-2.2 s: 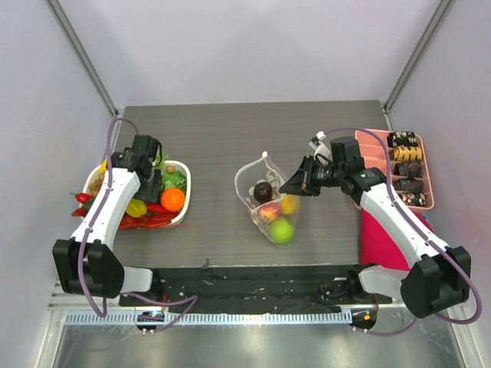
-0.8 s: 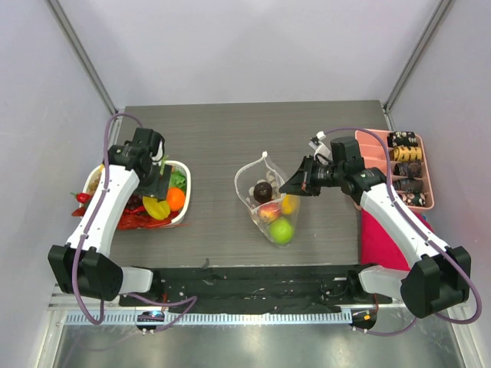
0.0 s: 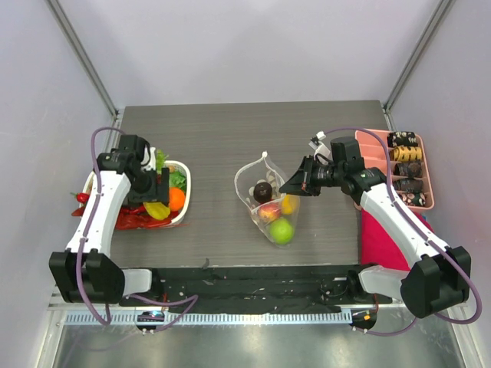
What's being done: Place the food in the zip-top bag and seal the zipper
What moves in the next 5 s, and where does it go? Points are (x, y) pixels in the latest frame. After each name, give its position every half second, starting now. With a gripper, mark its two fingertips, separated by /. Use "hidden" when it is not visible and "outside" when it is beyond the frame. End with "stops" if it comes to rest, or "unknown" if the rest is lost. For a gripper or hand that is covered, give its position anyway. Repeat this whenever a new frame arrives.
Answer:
yellow star fruit: (156, 207) (156, 207) (156, 207) (154, 206) (162, 172) (252, 168) (271, 213) (272, 219) stops
robot's left gripper: (141, 207)/(168, 204) (142, 209)/(165, 204) (147, 207)/(165, 202) (147, 205)/(160, 201) (149, 169)/(162, 168) (254, 159)/(265, 165) (243, 175)/(265, 186) (137, 146)/(163, 147) (143, 156)/(165, 160) (150, 165)/(166, 169) (154, 164)/(155, 164)

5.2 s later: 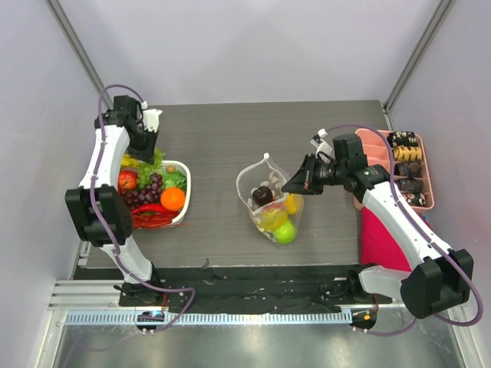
clear polka-dot zip-top bag: (272, 200) (272, 200) (272, 200) (274, 201) (279, 202) stops
bunch of green grapes: (150, 166) (153, 158) (198, 144) (259, 158) (276, 198) (280, 202) stops
orange: (173, 199) (173, 199) (173, 199) (173, 199) (173, 199) (173, 199) (173, 199) (173, 199) (175, 195) (209, 166) (273, 179)
yellow lemon: (292, 203) (292, 203) (292, 203) (295, 202) (300, 201) (303, 203) (303, 204) stops
robot's left gripper: (153, 162)/(153, 162) (154, 155)/(155, 155) (189, 137)/(190, 137) (271, 159)/(272, 159) (262, 178)/(280, 187) (172, 170)/(192, 184) (163, 186)/(176, 206) (168, 191)/(178, 211) (170, 192)/(177, 209) (200, 161)/(211, 178) (270, 181)/(281, 196)

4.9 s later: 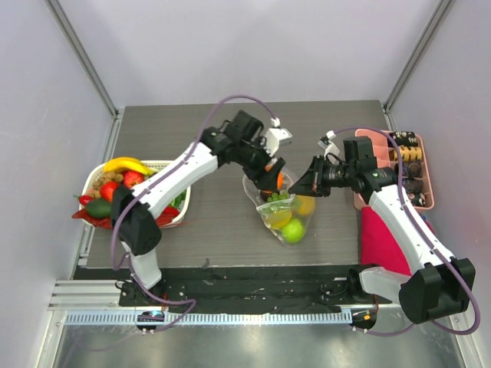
clear polka-dot zip-top bag: (281, 202) (288, 204) (287, 204) (285, 203) (265, 191) (268, 205) (262, 196) (262, 195) (255, 191) stops
yellow star fruit: (279, 218) (284, 220) (283, 220) (280, 219) (254, 206) (265, 226) (255, 209) (253, 212) (247, 206) (246, 206) (243, 205)
bunch of green grapes: (280, 202) (286, 206) (285, 206) (284, 205) (267, 194) (270, 214) (265, 199) (267, 206) (261, 204) stops
orange: (271, 179) (283, 183) (281, 185) (281, 185) (279, 179) (281, 193) (278, 185) (278, 191) (271, 188) stops
round green fruit: (292, 230) (298, 233) (298, 233) (293, 231) (252, 216) (266, 238) (248, 219) (240, 208) (235, 205) stops
yellow lemon: (305, 205) (313, 208) (312, 206) (305, 206) (249, 201) (280, 213) (246, 203) (261, 192) (257, 190) (256, 191) hidden
red-yellow peach: hidden hidden hidden hidden hidden (260, 209) (255, 192) (248, 188) stops
dark purple plum: (269, 193) hidden (275, 194) (274, 192) (266, 174) (271, 193) (267, 179) (270, 179) (263, 174) stops
robot's left gripper: (266, 176)/(277, 190) (270, 177)/(290, 190) (213, 168)/(236, 174) (238, 187)/(252, 188) (259, 176)/(259, 176) (251, 194)/(251, 194) (262, 181)/(263, 181) (258, 183)/(258, 183) (245, 177)/(245, 177) stops
robot's right gripper: (290, 191)/(290, 191) (291, 192)/(291, 192) (289, 188)/(289, 188) (288, 188)/(288, 188) (289, 190)/(289, 190) (287, 204)/(287, 204) (281, 194)/(285, 195) (305, 191)/(320, 175) (300, 198)/(308, 178) (281, 184)/(284, 165) (279, 177)/(280, 175)

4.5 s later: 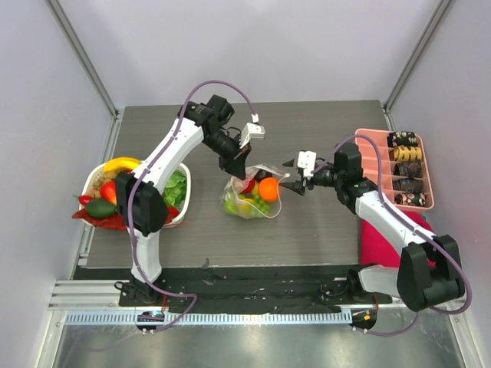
clear polka-dot zip-top bag: (253, 192) (254, 192) (276, 210) (280, 216) (282, 220) (275, 218) (264, 212) (256, 208) stops
yellow star fruit: (245, 206) (243, 205) (259, 220) (266, 226) (267, 227) (263, 223) (251, 213) (241, 206) stops
bunch of green grapes: (259, 205) (257, 205) (272, 233) (279, 238) (280, 239) (273, 235) (259, 225) (251, 219) stops
orange: (269, 189) (267, 189) (286, 217) (293, 221) (296, 223) (291, 220) (278, 212) (269, 206) stops
round green fruit: (232, 204) (236, 205) (261, 228) (270, 234) (272, 234) (266, 231) (253, 222) (244, 217) stops
yellow lemon: (255, 191) hidden (302, 237) (306, 235) (307, 237) (302, 236) (286, 230) (276, 223) stops
red-yellow peach: (245, 186) (249, 185) hidden (285, 211) (287, 211) (285, 211) hidden hidden hidden hidden (259, 203)
robot's left gripper: (245, 178)/(245, 179) (245, 173)/(247, 177) (231, 155)/(240, 177) (285, 178)/(287, 210) (300, 188)/(301, 220) (295, 205)/(295, 210) (274, 196)/(274, 196) (272, 199)/(272, 200) (271, 198)/(272, 202) (285, 177)/(289, 197) (289, 195)/(289, 198)
robot's right gripper: (280, 182)/(283, 165) (279, 178)/(279, 176) (282, 200)/(282, 198) (290, 209)/(291, 207) (298, 212)/(299, 210) (299, 216)/(299, 214) (291, 219)/(298, 201) (284, 204)/(288, 195) (281, 199)/(281, 199) stops

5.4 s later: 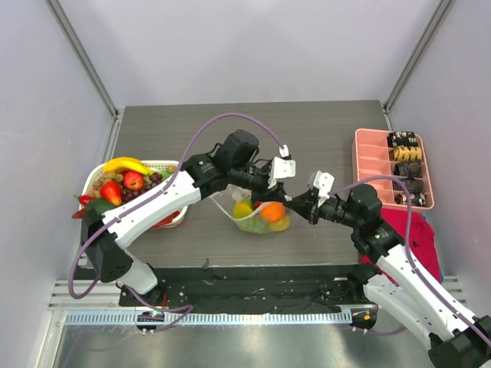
clear polka-dot zip-top bag: (254, 208) (259, 209) (262, 208) (259, 207) (256, 208) (255, 209) (258, 208) (257, 146) (259, 174) (259, 179) (259, 179)
yellow star fruit: (242, 209) (245, 210) (245, 207) (245, 208) (246, 210) (247, 212) (247, 210) (246, 152) (242, 175) (242, 181) (242, 181)
bunch of green grapes: (253, 222) (253, 219) (255, 216) (255, 214) (255, 218) (256, 222) (257, 218) (256, 157) hidden (250, 190) (250, 190)
orange: (272, 210) (273, 209) (275, 207) (275, 207) (275, 209) (276, 212) (277, 209) (271, 142) (271, 175) (270, 185) (270, 185)
round green fruit: (246, 219) (246, 216) hidden hidden hidden hidden hidden hidden hidden hidden (238, 160)
yellow lemon: (279, 222) (279, 226) (280, 225) (278, 224) (279, 222) (280, 221) (280, 222) (275, 152) (269, 153) stops
red-yellow peach: (259, 205) (261, 204) (262, 202) (261, 201) (260, 199) (261, 198) (263, 198) hidden (259, 162) stops
dark purple plum: hidden hidden hidden hidden (286, 208) hidden hidden hidden hidden (278, 166) (278, 166)
robot's left gripper: (285, 198)/(285, 199) (267, 193)/(267, 194) (243, 188)/(243, 189) (216, 184)/(217, 185) (207, 177)/(212, 190) (244, 184)/(248, 208) (258, 202)/(258, 202) (260, 136)/(260, 136) (261, 185)/(261, 186) (244, 161)/(258, 179) (153, 156)/(179, 160)
robot's right gripper: (284, 201)/(284, 201) (288, 200)/(288, 200) (293, 198)/(293, 198) (298, 198)/(298, 198) (296, 200)/(296, 200) (293, 202)/(293, 202) (293, 204)/(295, 201) (292, 192)/(312, 176) (299, 192)/(321, 179) (309, 191)/(334, 180) (322, 172)/(347, 172)

